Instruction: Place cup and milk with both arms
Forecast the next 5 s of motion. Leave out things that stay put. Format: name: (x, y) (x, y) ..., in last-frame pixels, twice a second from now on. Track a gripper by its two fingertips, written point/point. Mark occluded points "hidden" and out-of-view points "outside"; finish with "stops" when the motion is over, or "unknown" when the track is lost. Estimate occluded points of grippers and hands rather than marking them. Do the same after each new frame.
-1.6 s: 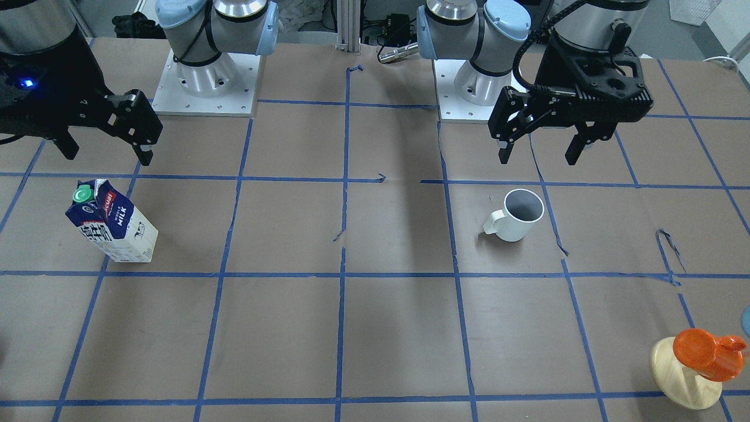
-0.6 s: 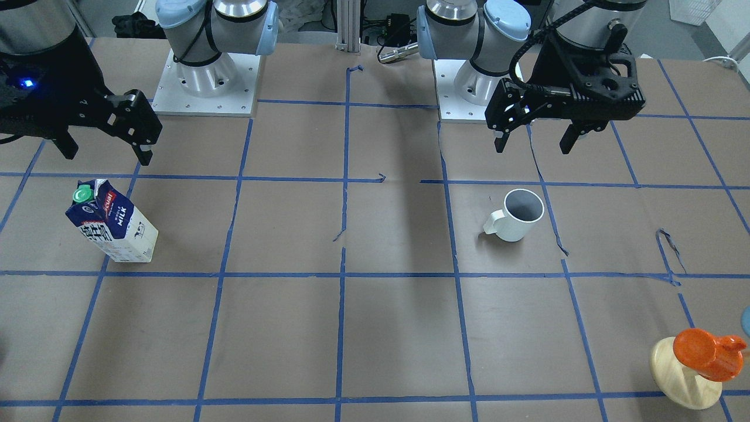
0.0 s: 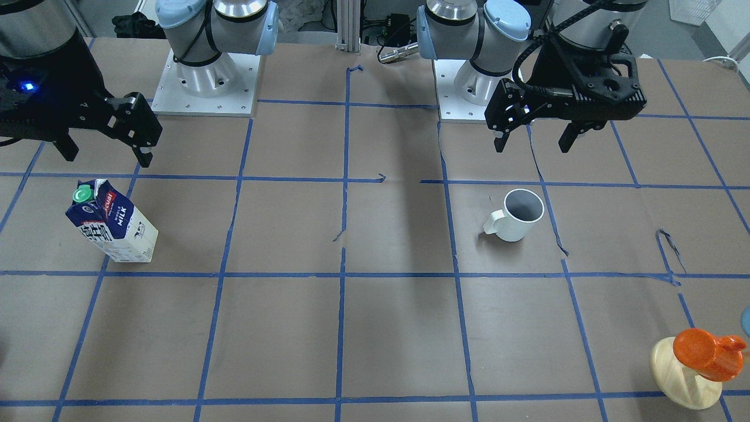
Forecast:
white mug: (516, 216) (516, 216) (516, 216) (516, 216) (516, 216) (515, 216) (512, 218) (510, 219) (443, 212) (376, 205) (351, 206)
robot's left gripper: (559, 148)/(500, 148) (560, 149)/(502, 149) (574, 163)/(518, 160) (600, 189)/(557, 187) (578, 197)/(540, 196) (557, 204)/(520, 204) (549, 211)/(521, 211) (531, 214)/(529, 214) (478, 220)/(476, 220) (392, 199)/(390, 199) (369, 195)/(367, 195)
robot's right gripper: (146, 162)/(77, 156) (146, 163)/(78, 157) (147, 163)/(78, 158) (147, 163)/(79, 158) (147, 164)/(79, 159) (146, 171)/(83, 166) (157, 170)/(95, 167) (157, 165)/(93, 167) (152, 157)/(86, 159) (151, 159)/(85, 160) (146, 166)/(80, 164)

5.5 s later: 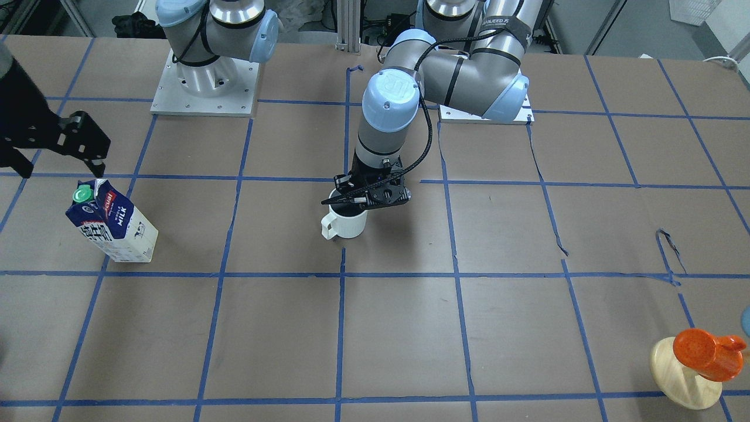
blue and white milk carton: (114, 223) (114, 223) (114, 223) (114, 225) (115, 226) (133, 225) (189, 219) (244, 213) (271, 206) (287, 199) (297, 195)
robot's left gripper: (367, 200)/(360, 201) (406, 201)/(365, 206) (504, 196)/(455, 192) (558, 153)/(499, 148) (584, 167)/(523, 170) (581, 166)/(520, 168) (581, 161)/(520, 162) stops
robot's right gripper: (102, 173)/(35, 173) (80, 173)/(18, 177) (110, 199)/(55, 206) (122, 207)/(70, 214) (116, 211)/(88, 215) (111, 212)/(85, 215) (162, 210)/(137, 212) (248, 195)/(224, 193) (298, 180)/(276, 177) (305, 178)/(283, 175) (306, 175)/(282, 174)

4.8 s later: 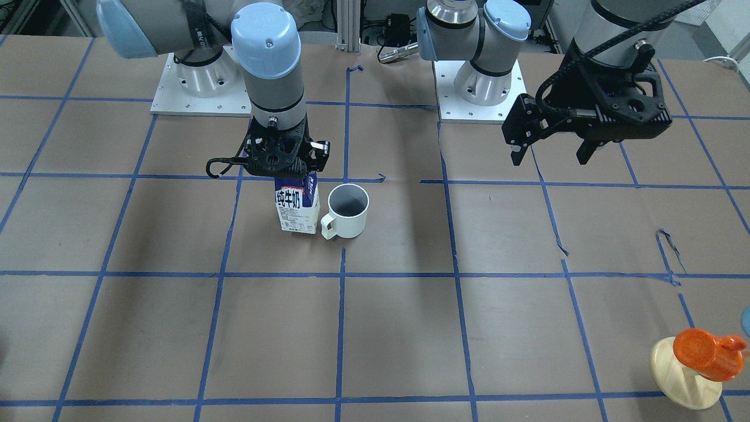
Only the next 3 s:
robot's right gripper: (306, 176)/(282, 174) (307, 175)/(280, 175) (313, 170)/(265, 171) (304, 140)/(248, 142) (217, 147)/(154, 145) (167, 140)/(102, 135) (165, 140)/(99, 136)

